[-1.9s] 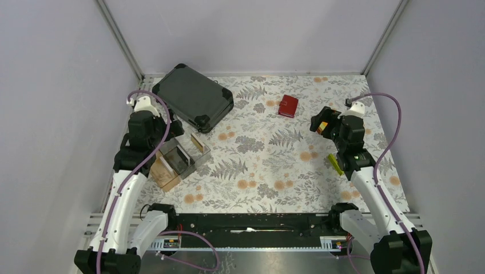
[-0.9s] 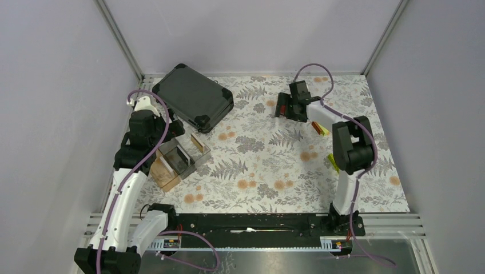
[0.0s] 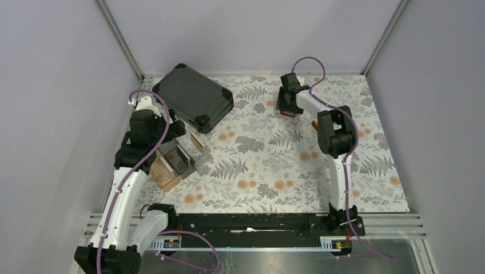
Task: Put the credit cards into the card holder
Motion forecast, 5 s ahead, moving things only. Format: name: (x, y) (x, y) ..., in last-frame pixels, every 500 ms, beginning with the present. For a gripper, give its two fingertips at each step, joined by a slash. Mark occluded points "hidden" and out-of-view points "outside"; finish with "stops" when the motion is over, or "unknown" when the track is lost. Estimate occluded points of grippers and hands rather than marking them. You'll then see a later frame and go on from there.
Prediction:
red card holder: (289, 106) (284, 120) (257, 138) (250, 147) (246, 149) (241, 151) (240, 151) (246, 147) (244, 146) (240, 149) (238, 153)
robot's left gripper: (161, 132)/(183, 123) (188, 140)/(204, 131) (232, 141)/(241, 132) (239, 143)/(248, 134) (245, 141)/(246, 140) (241, 146)/(242, 145) (238, 147)/(239, 146) (230, 149)/(241, 139) (234, 143)/(241, 140) (237, 146)/(241, 147) (235, 150)/(240, 151)
robot's right gripper: (282, 110)/(296, 112) (278, 124)/(290, 126) (257, 148)/(263, 144) (251, 156)/(254, 151) (248, 161)/(256, 149) (245, 156)/(258, 140) (237, 169)/(249, 154) (248, 155)/(248, 155) (248, 149)/(248, 149) (244, 153)/(244, 153) (241, 157)/(241, 157)

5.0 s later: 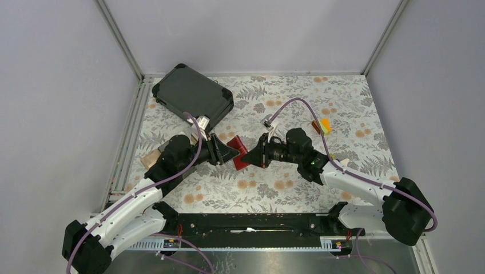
red card holder: (238, 153) (237, 155) (236, 154) (238, 150) (242, 154) (242, 156) (242, 157) (242, 158) (242, 159) stops
robot's left gripper: (235, 150)/(239, 151) (237, 152)/(238, 153) (237, 153)/(238, 154) (238, 151)/(239, 151) (228, 142)/(240, 139) (228, 148)/(241, 144) (228, 149)/(241, 144) (233, 148)/(240, 145) (232, 150)/(243, 146) (233, 154)/(244, 149) (233, 155)/(241, 150)

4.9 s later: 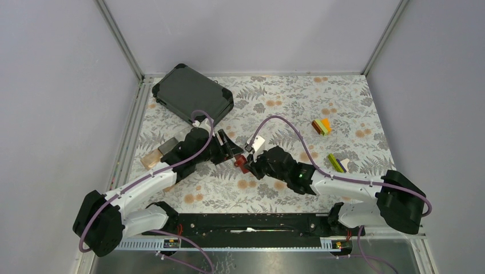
red card holder: (242, 163) (238, 159) (234, 154) (239, 161) (242, 168) (241, 170) (240, 171) (240, 171) (241, 171) (243, 172) (239, 176)
robot's left gripper: (233, 155)/(242, 150) (237, 154)/(238, 153) (235, 153)/(236, 152) (235, 154)/(237, 154) (236, 164)/(238, 163) (237, 164)/(238, 163) (237, 165)/(238, 164) (237, 165)/(238, 164) (229, 164)/(242, 159) (226, 164)/(238, 159) (232, 165)/(239, 162)
robot's right gripper: (244, 164)/(244, 164) (243, 167)/(245, 164) (235, 162)/(242, 154) (247, 150)/(257, 146) (260, 150)/(275, 148) (247, 178)/(257, 171) (242, 175)/(251, 169) (243, 175)/(247, 172) (247, 171)/(247, 171) (251, 172)/(251, 172) (250, 175)/(251, 174)

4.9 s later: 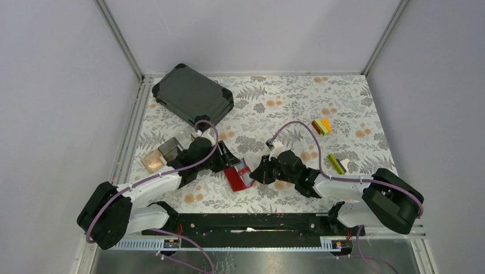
robot's left gripper: (232, 164)/(240, 161) (233, 166)/(238, 164) (223, 168)/(232, 165) (217, 173)/(231, 168) (224, 178)/(234, 173) (231, 174)/(232, 174) (223, 172)/(231, 170) (232, 166)/(241, 163) (236, 181)/(243, 178) (228, 165)/(245, 160) (170, 142)/(190, 132)
robot's right gripper: (250, 175)/(251, 174) (250, 174)/(250, 174) (256, 173)/(256, 173) (260, 175)/(260, 175) (261, 175)/(261, 175) (264, 168)/(274, 166) (250, 175)/(253, 174) (252, 180)/(254, 179) (254, 178)/(256, 177) (249, 173)/(261, 169) (225, 150)/(241, 142)

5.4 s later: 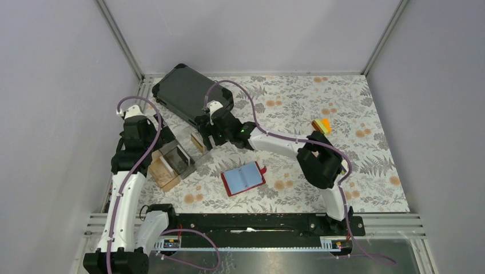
robot's right gripper: (205, 143)/(220, 133) (205, 140)/(220, 130) (200, 138)/(214, 129) (194, 144)/(207, 134) (196, 144)/(207, 134) (198, 142)/(209, 133) (196, 141)/(206, 132) (195, 141)/(205, 131) (197, 141)/(206, 131) stops

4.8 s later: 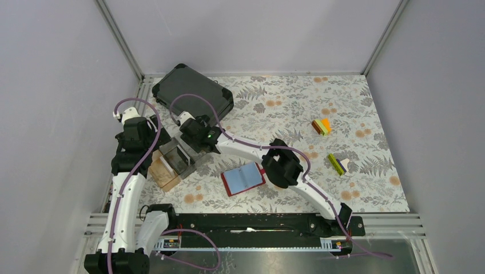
robot's left gripper: (141, 146)/(163, 134) (141, 146)/(163, 134) (142, 146)/(164, 134) (142, 146)/(164, 134) (142, 146)/(164, 134) (143, 146)/(165, 134) (143, 146)/(165, 134) (143, 146)/(165, 134) (143, 146)/(164, 134) (144, 146)/(165, 134) (167, 139)/(186, 131)
robot's right gripper: (198, 143)/(208, 133) (198, 142)/(207, 132) (197, 142)/(206, 132) (198, 141)/(206, 132) (198, 141)/(206, 132) (197, 140)/(205, 132) (197, 138)/(201, 133) (198, 138)/(199, 137) (197, 138)/(197, 138) (200, 140)/(200, 140) (230, 128)/(230, 128)

